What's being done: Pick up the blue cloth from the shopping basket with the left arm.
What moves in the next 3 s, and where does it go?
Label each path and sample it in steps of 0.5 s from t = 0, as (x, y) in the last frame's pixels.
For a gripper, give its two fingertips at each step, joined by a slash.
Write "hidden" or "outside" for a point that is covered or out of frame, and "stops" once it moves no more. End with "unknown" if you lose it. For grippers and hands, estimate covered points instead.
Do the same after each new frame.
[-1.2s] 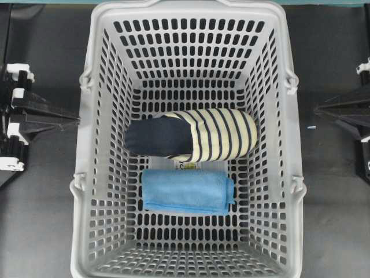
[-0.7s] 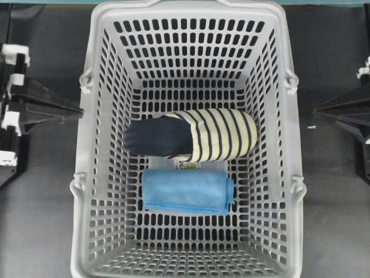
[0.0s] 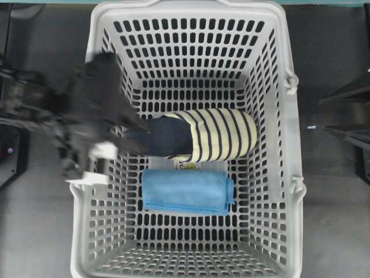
blue cloth: (187, 192) (187, 192) (187, 192) (186, 192) (184, 192) (181, 186) (180, 175)
robot's left gripper: (167, 126)/(164, 151) (209, 147)/(204, 196) (211, 175)/(206, 219) (202, 177)/(198, 217) (196, 191)/(196, 199) (208, 181)/(208, 191) (210, 163)/(209, 175)
robot's right gripper: (340, 144)/(335, 105) (342, 142)/(338, 103) (343, 142)/(338, 103) (346, 141)/(341, 102) stops

